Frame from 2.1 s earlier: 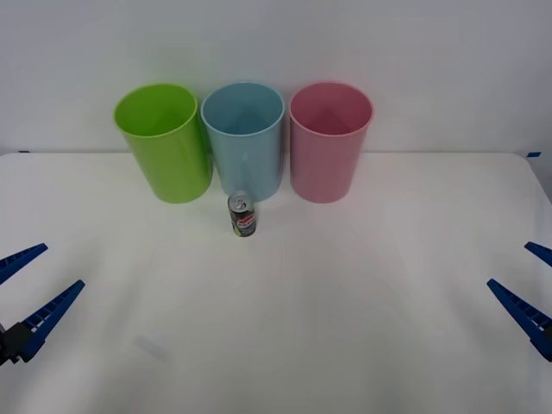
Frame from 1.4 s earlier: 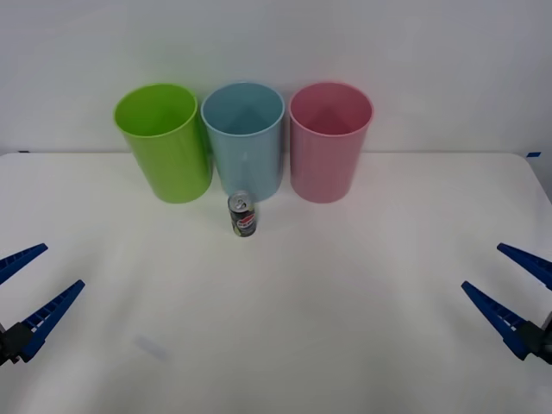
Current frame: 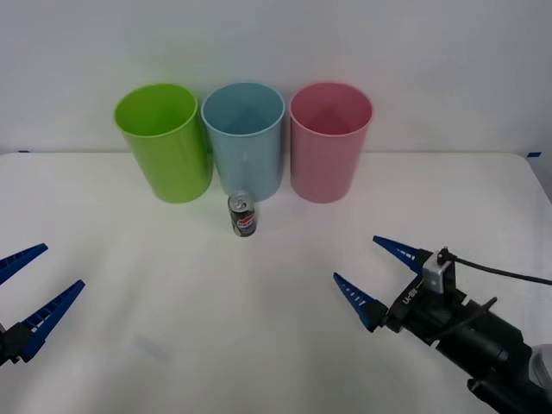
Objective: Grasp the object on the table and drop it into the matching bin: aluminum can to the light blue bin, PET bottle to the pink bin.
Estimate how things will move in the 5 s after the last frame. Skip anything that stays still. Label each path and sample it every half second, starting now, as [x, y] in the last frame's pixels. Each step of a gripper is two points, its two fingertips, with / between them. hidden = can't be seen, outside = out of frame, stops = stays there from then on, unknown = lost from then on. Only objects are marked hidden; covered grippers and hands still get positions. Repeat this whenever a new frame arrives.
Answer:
robot's right gripper: [339, 272]/[376, 239] [312, 265]/[347, 233] [290, 249]/[325, 216] [268, 241]/[303, 210] [244, 234]/[279, 204] [225, 228]/[260, 198] [220, 226]/[256, 196] [219, 229]/[254, 199] [229, 220]/[245, 206] [234, 214]/[234, 213] [231, 211]/[231, 211]

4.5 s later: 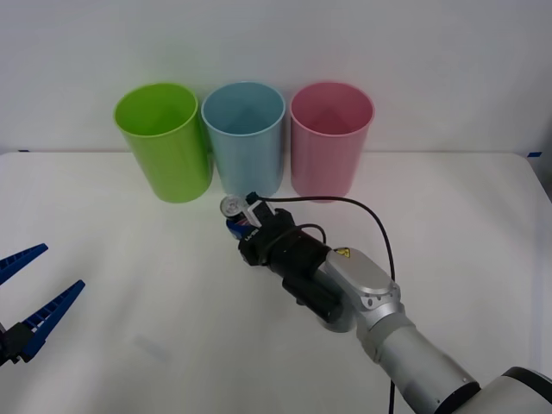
black Pepsi aluminum can: [237, 217] [239, 214] [241, 208] [247, 181] [252, 155] [246, 111] [241, 75] [238, 62] [234, 60] [231, 57] hidden
robot's right gripper: [234, 214]/[234, 213] [231, 211]/[231, 211] [238, 205]/[239, 205] [250, 192]/[251, 192] [251, 153]/[252, 152] [242, 102]/[243, 101] [236, 67]/[237, 66] [226, 55]/[227, 55] [224, 52]/[224, 51] [217, 54]/[234, 49] [204, 61]/[257, 43]

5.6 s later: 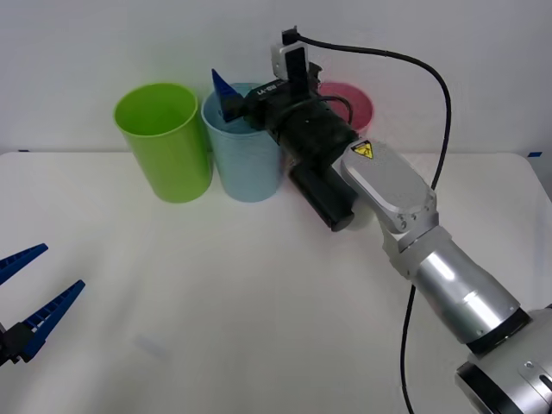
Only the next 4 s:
robot's right gripper: [216, 70]/[269, 50] [241, 101]/[293, 74] [276, 150]/[326, 116] [319, 197]/[362, 158] [355, 235]/[395, 193] [390, 269]/[430, 224] [424, 299]/[465, 252] [457, 329]/[498, 281] [483, 348]/[521, 298]

